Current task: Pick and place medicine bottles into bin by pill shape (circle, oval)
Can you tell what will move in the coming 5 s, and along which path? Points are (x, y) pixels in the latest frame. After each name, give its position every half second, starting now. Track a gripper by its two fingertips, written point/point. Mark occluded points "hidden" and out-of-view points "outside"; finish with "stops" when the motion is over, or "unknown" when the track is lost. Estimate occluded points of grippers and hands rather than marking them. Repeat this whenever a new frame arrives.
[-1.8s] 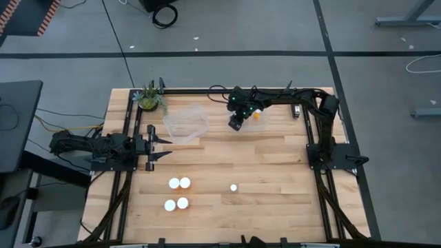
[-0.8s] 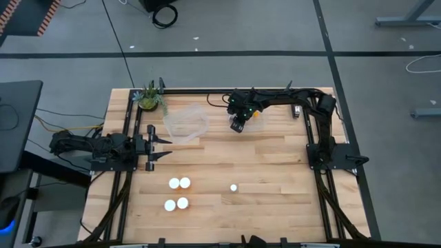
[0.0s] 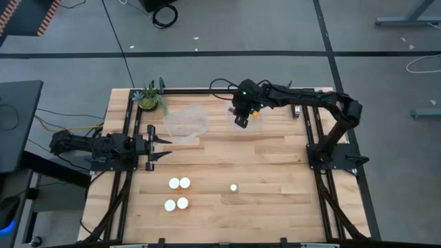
small purple bottle with white cap: (233, 111) (232, 121) (233, 126) (232, 130) (229, 132) (226, 132) (222, 129) stops
robot's left gripper: (172, 143)/(172, 151) (172, 143)/(172, 151) (172, 142)/(171, 150) (167, 135)/(167, 143) (173, 130)/(174, 137) (184, 121)/(187, 127) (197, 117)/(200, 123) (205, 116)/(209, 123) (215, 121)/(219, 131) (218, 121)/(221, 130) (220, 122)/(222, 129)
robot's right gripper: (234, 115)/(235, 111) (235, 126)/(235, 121) (237, 132)/(236, 127) (234, 136)/(233, 131) (230, 134)/(228, 129) (228, 135)/(227, 129) (223, 133)/(222, 128) stops

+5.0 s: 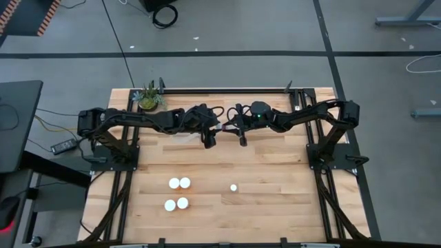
small purple bottle with white cap: (221, 126) (221, 126) (221, 126) (224, 123) (233, 118) (239, 115) (241, 115) (242, 114) (244, 111) hidden hidden
robot's left gripper: (220, 122)/(222, 129) (220, 122)/(222, 128) (220, 122)/(222, 127) (223, 120)/(225, 125) (230, 113)/(232, 118) (238, 110)/(240, 115) (239, 111)/(240, 116) (239, 111)/(241, 116) (242, 108)/(244, 113) (238, 115)/(239, 120) (236, 117)/(237, 122)
robot's right gripper: (222, 131)/(222, 126) (222, 131)/(222, 126) (223, 132)/(222, 124) (226, 127)/(226, 117) (235, 121)/(237, 110) (244, 119)/(246, 109) (249, 114)/(252, 105) (255, 101)/(260, 91) stops

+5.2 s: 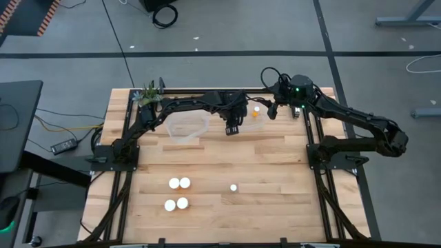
robot's left gripper: (235, 117)/(236, 123) (235, 118)/(235, 123) (235, 117)/(235, 124) (238, 114)/(239, 124) (238, 146)/(236, 154) (231, 165)/(231, 177) (227, 178)/(229, 191) (233, 182)/(235, 195) (234, 182)/(235, 191) (234, 184)/(235, 189) (242, 173)/(243, 179)

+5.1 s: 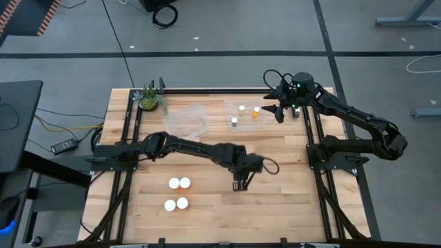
robot's left gripper: (244, 168)/(244, 173) (245, 134)/(245, 139) (250, 111)/(250, 116) (254, 105)/(254, 110) (255, 106)/(254, 111) (245, 115)/(245, 120) (242, 118)/(242, 123) (243, 117)/(242, 124) (243, 113)/(242, 123) (233, 126)/(233, 136) (213, 164)/(212, 171)
robot's right gripper: (261, 107)/(263, 98) (265, 105)/(267, 96) (265, 101)/(269, 92) (265, 93)/(270, 85) (272, 82)/(279, 74) (272, 86)/(279, 77) (270, 88)/(276, 80) (270, 89)/(276, 80) (270, 89)/(276, 81) (271, 91)/(277, 83) (270, 95)/(275, 87)

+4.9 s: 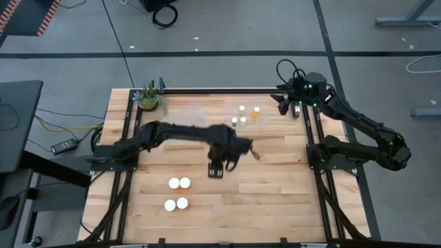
robot's left gripper: (214, 160)/(214, 167) (206, 177)/(207, 182) (185, 188)/(188, 192) (165, 194)/(166, 196) (163, 185)/(164, 186) (166, 183)/(173, 192) (174, 181)/(179, 191) (176, 180)/(179, 187) (179, 159)/(182, 167) (191, 122)/(194, 130) (194, 116)/(197, 123)
robot's right gripper: (270, 95)/(276, 87) (265, 100)/(270, 91) (261, 106)/(265, 97) (260, 106)/(263, 96) stops

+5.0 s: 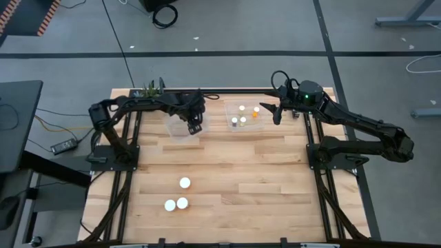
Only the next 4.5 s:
robot's left gripper: (194, 116)/(197, 123) (193, 113)/(197, 123) (199, 123)/(204, 134) (192, 164)/(197, 175) (170, 180)/(177, 190) (183, 181)/(190, 190) (186, 177)/(191, 185) (191, 166)/(195, 174) (193, 137)/(196, 144) (187, 123)/(190, 130)

